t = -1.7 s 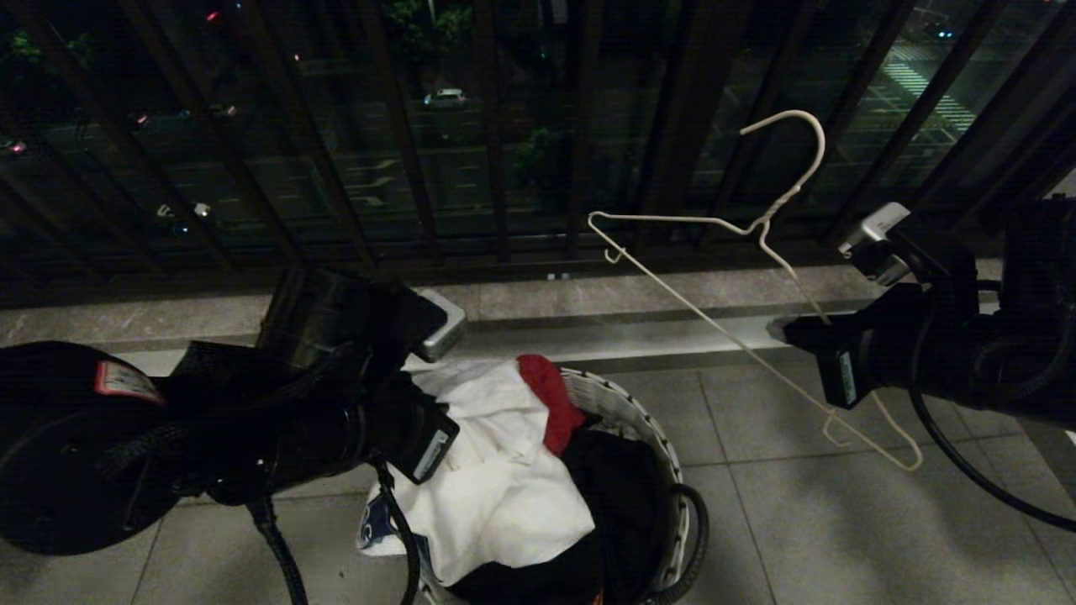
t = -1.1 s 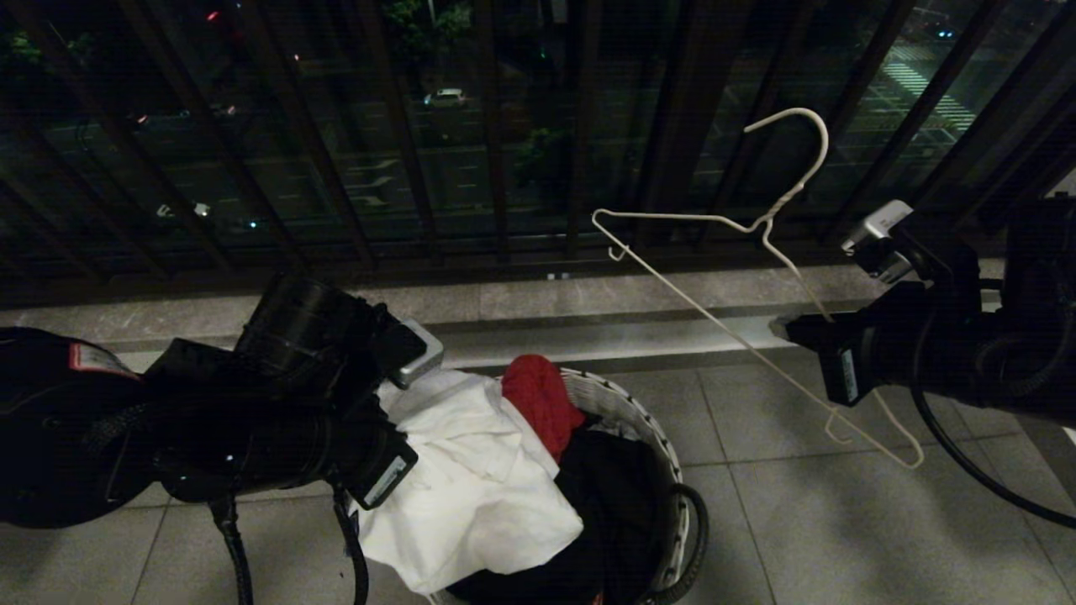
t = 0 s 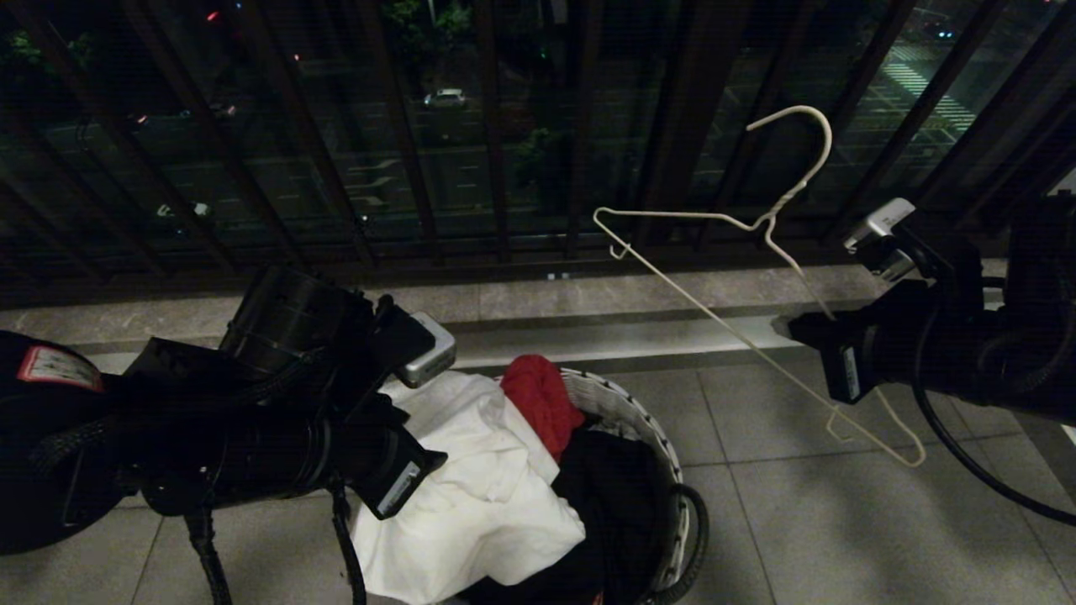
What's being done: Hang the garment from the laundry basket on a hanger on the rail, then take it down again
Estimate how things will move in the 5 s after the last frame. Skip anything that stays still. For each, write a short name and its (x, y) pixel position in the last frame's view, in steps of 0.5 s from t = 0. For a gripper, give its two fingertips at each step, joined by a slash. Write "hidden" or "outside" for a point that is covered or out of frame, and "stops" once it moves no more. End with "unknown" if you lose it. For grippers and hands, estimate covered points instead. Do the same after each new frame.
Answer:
cream wire hanger: (767, 279) (768, 278) (775, 270) (785, 258) stops
robot's left gripper: (413, 417)/(449, 456) (474, 433)/(477, 436) (481, 419)/(501, 459) (478, 398)/(505, 471) (461, 371)/(491, 448) (411, 313)/(457, 390) (385, 317)/(435, 399) (386, 389)/(435, 473) (378, 389)/(430, 466) (360, 373)/(416, 446) (298, 337)/(367, 407)
robot's right gripper: (783, 323)/(785, 321) (784, 322)/(787, 320) (796, 306)/(799, 304) stops

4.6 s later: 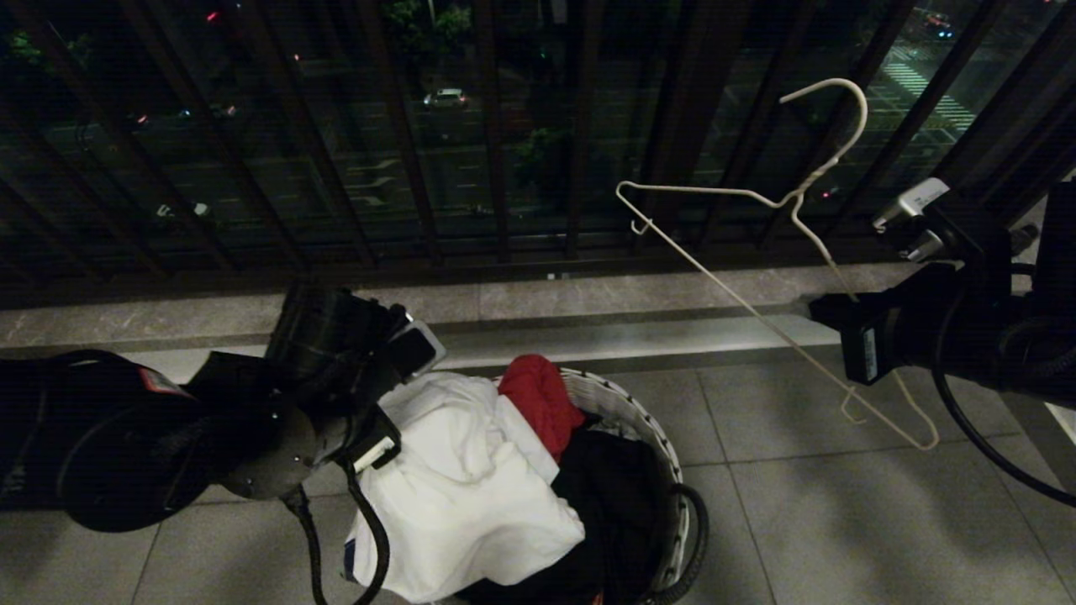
cream wire hanger: (787, 255) (786, 257) (784, 258) (783, 260) (779, 264) (777, 267) stops
robot's left gripper: (342, 358)/(400, 430) (300, 344)/(368, 414) (326, 348)/(392, 415) (352, 354)/(414, 419) (367, 347)/(430, 409) (361, 350)/(423, 411) (365, 358)/(425, 415) (360, 347)/(423, 401) (359, 345)/(422, 397) (374, 358)/(411, 389) (401, 369)/(403, 371)

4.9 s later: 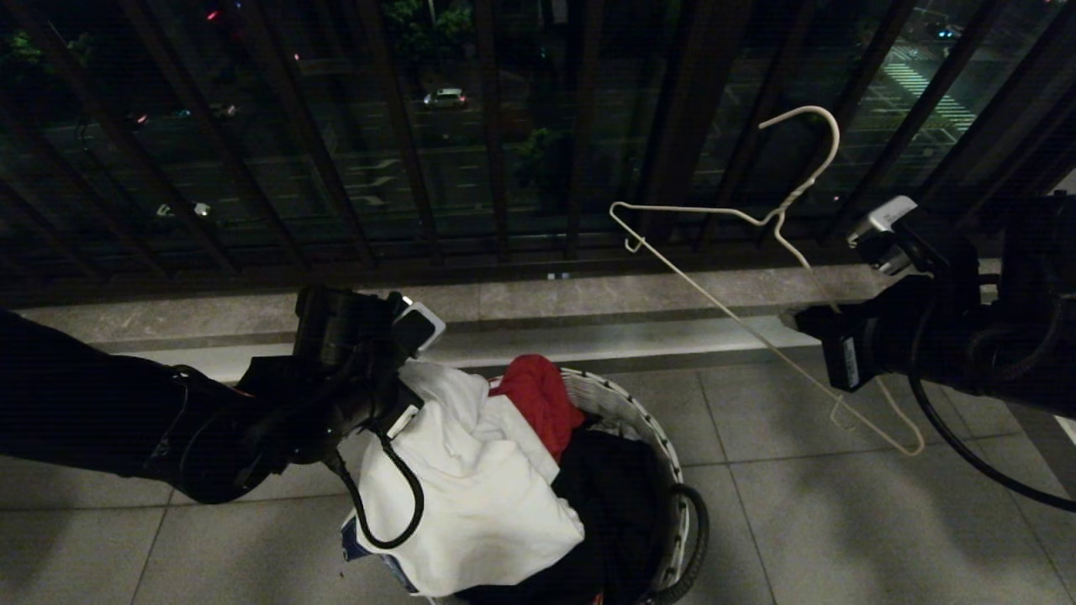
white T-shirt with blue print: (457, 481) (459, 468) (459, 455) (461, 447) (462, 454) (464, 454) (468, 442) (473, 428) (474, 428) (476, 437) (477, 440)
cream wire hanger: (772, 274) (772, 271) (773, 264) (778, 237) (773, 240) (772, 242) (771, 243) (770, 243) (770, 244) (770, 244) (766, 255)
robot's left gripper: (399, 371)/(401, 373) (416, 338)/(418, 340) (415, 317)/(418, 319) (434, 304)/(437, 306) (457, 315)/(459, 316) (456, 314)/(459, 316) (457, 296)/(460, 297) (459, 272)/(462, 273) stops
robot's right gripper: (790, 315)/(793, 313) (791, 313)/(794, 311) (791, 306)/(794, 304) (793, 283)/(796, 281) (789, 286)/(792, 284) stops

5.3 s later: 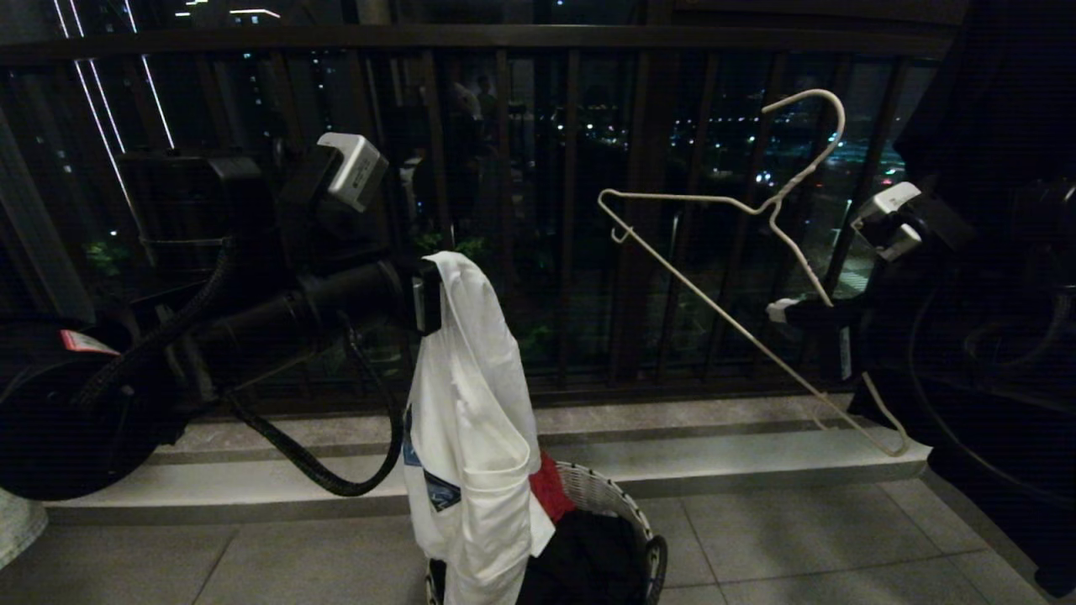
white T-shirt with blue print: (476, 440) (473, 437) (476, 445) (480, 449) (484, 453) (484, 457) (486, 457) (487, 460) (489, 466) stops
cream wire hanger: (762, 266) (758, 320) (750, 336) (728, 344) (706, 352) (697, 351) (693, 350) (689, 347) (685, 348) stops
robot's left gripper: (454, 254)/(457, 255) (450, 235)/(453, 235) (458, 247)/(461, 247) (472, 259)/(475, 259) (478, 265)/(481, 264) (478, 267)/(481, 267) (487, 268)/(490, 268) (488, 285)/(491, 285) (477, 288)/(480, 288) (502, 309)/(505, 308) (469, 297)/(472, 297)
robot's right gripper: (778, 309)/(781, 308) (781, 361)/(784, 359) (775, 385)/(777, 383) (747, 411)/(748, 408) (725, 403)/(727, 401) (715, 401)/(717, 399) (712, 397)/(714, 395) (712, 379)/(715, 377) stops

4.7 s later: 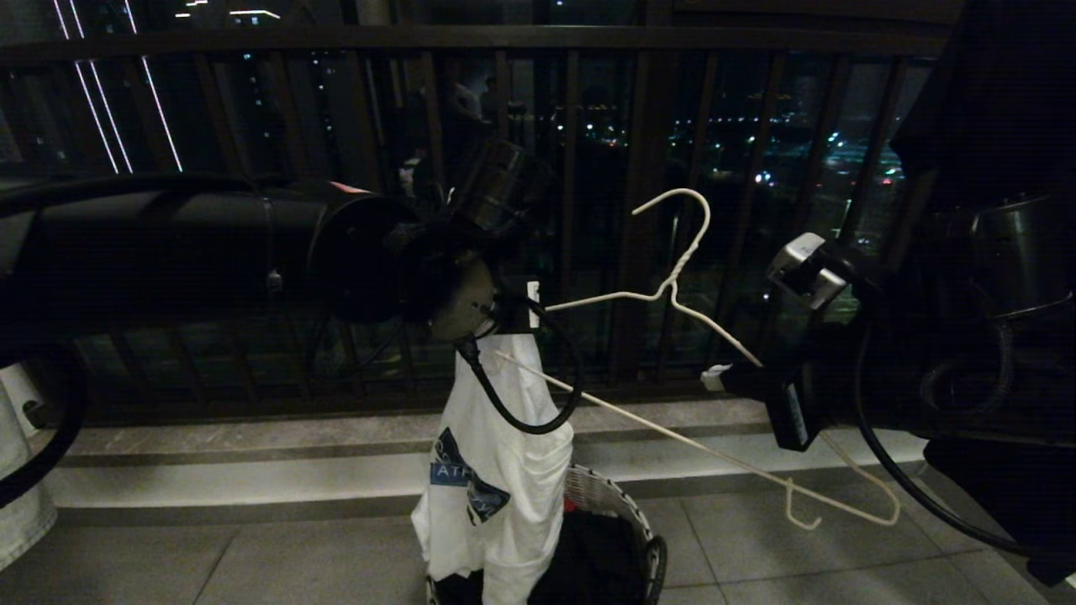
white T-shirt with blue print: (498, 474) (488, 468) (494, 474) (495, 475) (499, 460) (506, 438) (515, 433) (535, 429) (544, 423) stops
cream wire hanger: (681, 355) (686, 355) (686, 355) (675, 351) (666, 339) (659, 333) (634, 334) (615, 332) (617, 326) (623, 322) (627, 319)
robot's left gripper: (492, 308)/(496, 308) (469, 298)/(472, 298) (485, 306)/(488, 306) (496, 307)/(499, 307) (532, 305)/(536, 305) (559, 292)/(563, 291) (592, 290)/(596, 289) (629, 279)/(633, 278) (651, 266)/(655, 265) (646, 272)/(657, 270) (588, 300)/(666, 292)
robot's right gripper: (714, 372)/(717, 370) (719, 386)/(721, 383) (720, 382)/(722, 380) (714, 371)/(717, 368) (706, 362)/(709, 360) (700, 359)/(702, 357) (669, 362)/(672, 360) (650, 359)/(652, 357) (648, 348)/(651, 346) stops

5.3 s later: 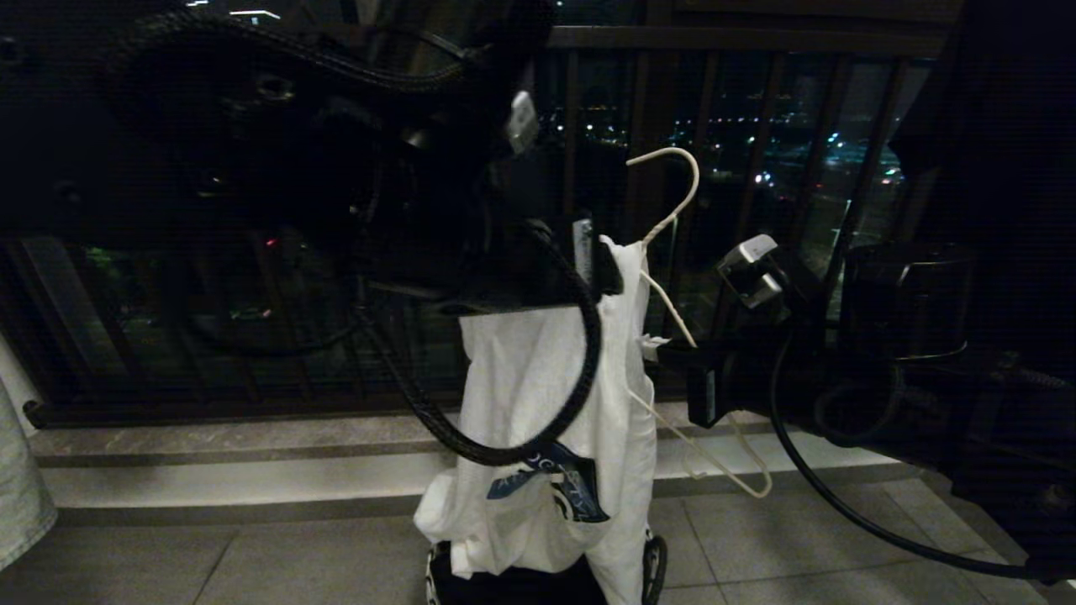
white T-shirt with blue print: (548, 418) (545, 409) (519, 411) (501, 417) (500, 428) (500, 438) stops
cream wire hanger: (627, 319) (627, 308) (597, 309) (575, 314) (573, 329) (572, 345) (573, 355) (579, 348) stops
robot's left gripper: (527, 290)/(617, 278) (451, 246)/(476, 245) (433, 195)/(435, 196) (451, 239)/(452, 241) (459, 229)/(470, 267) (493, 254)/(506, 315) (508, 277)/(523, 343) (523, 294)/(538, 358) (525, 303)/(541, 366) (529, 308)/(540, 351) (535, 326)/(536, 332)
robot's right gripper: (650, 345)/(653, 343) (650, 338)/(653, 337) (615, 344)/(617, 342) (605, 353)/(607, 351) (603, 365)/(605, 362) (610, 381)/(612, 378) (615, 388)/(616, 385) (621, 382)/(622, 379) (624, 377)/(625, 374) (625, 372)/(626, 369) (630, 361)/(632, 358)

